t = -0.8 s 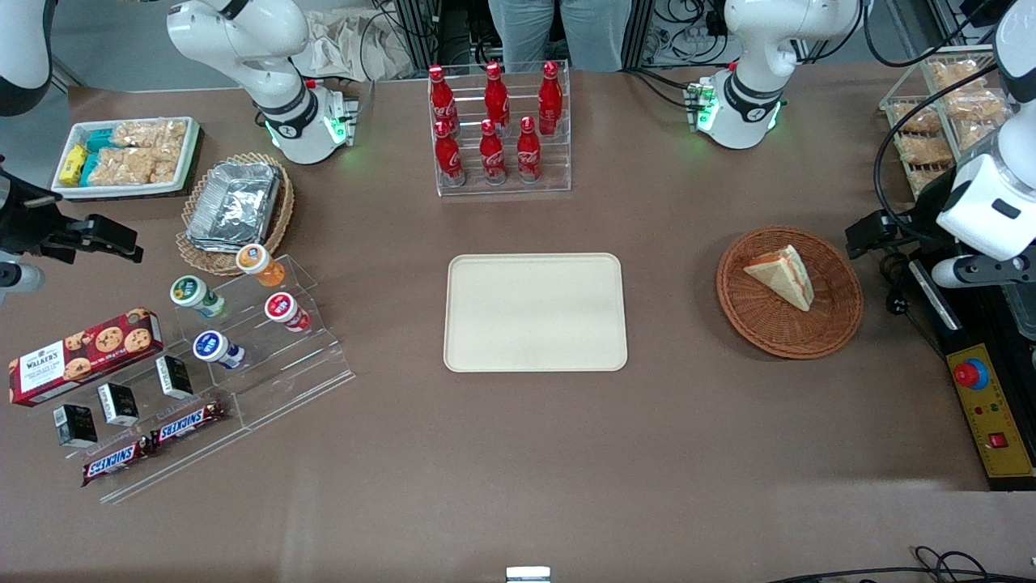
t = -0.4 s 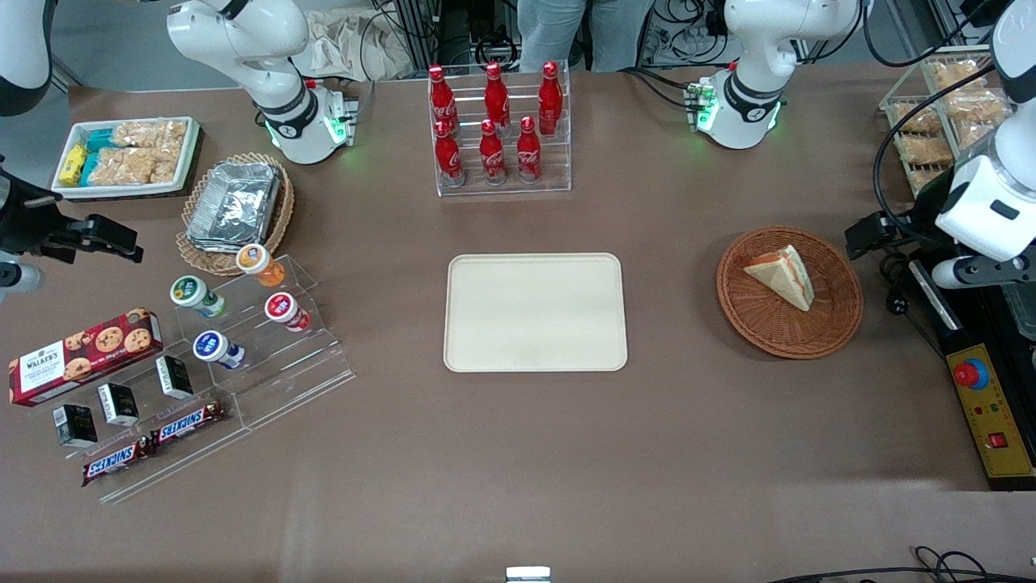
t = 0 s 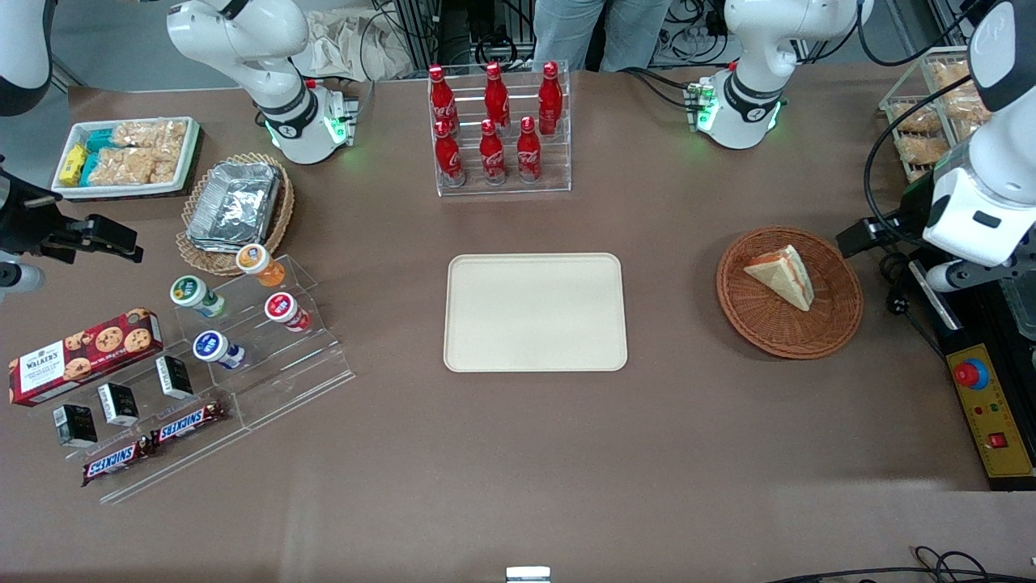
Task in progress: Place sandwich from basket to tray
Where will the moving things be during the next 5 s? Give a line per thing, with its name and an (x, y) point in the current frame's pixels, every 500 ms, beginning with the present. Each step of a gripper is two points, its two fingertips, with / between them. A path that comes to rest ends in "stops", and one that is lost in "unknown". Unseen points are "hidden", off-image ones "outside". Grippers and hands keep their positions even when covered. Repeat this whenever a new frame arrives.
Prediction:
gripper: (845, 253)/(906, 235) (830, 235)/(878, 206) (804, 231)/(840, 197) (790, 242)/(820, 207) (783, 252)/(809, 219) (777, 267)/(801, 234) (770, 274)/(794, 242) (777, 280)/(799, 248) (771, 285)/(793, 253) (773, 282)/(786, 263) (781, 280)/(786, 272)

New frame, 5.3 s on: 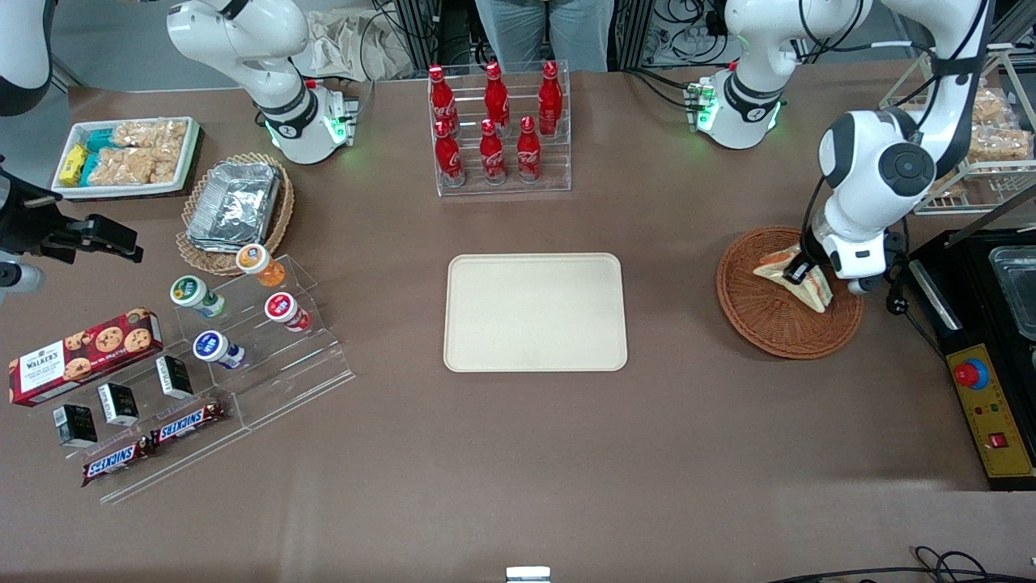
triangular sandwich: (798, 275) (799, 268) (775, 265) (697, 263) (637, 280) hidden hidden hidden hidden (596, 314) (596, 314)
gripper: (789, 276)/(795, 267) (805, 260)/(813, 253) (764, 255)/(774, 249) (687, 243)/(699, 241) (628, 253)/(640, 253) (604, 284)/(615, 284) (598, 300)/(607, 300) (586, 302)/(611, 302) (579, 305)/(621, 305) (617, 319)/(666, 314) (730, 334)/(785, 328)

